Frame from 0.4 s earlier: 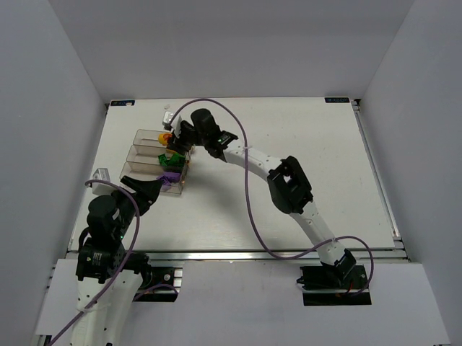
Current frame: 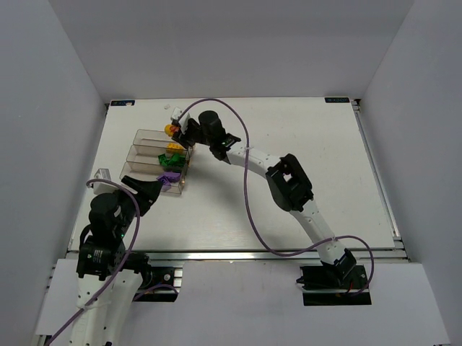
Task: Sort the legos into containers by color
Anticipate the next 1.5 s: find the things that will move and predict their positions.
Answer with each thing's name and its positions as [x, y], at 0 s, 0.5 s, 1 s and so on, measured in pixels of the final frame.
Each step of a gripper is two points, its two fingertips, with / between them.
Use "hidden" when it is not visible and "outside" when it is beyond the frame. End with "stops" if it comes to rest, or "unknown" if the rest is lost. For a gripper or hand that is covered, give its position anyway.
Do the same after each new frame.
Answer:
orange-yellow lego piece: [170, 130] [174, 138] [180, 141] [183, 143]
robot's left gripper: [151, 191]/[160, 181] [152, 191]/[160, 181] [155, 187]/[164, 179] [166, 177]/[179, 170]
robot's right gripper: [172, 138]/[177, 128] [173, 145]/[180, 130] [177, 142]/[187, 124] [237, 145]/[254, 129]

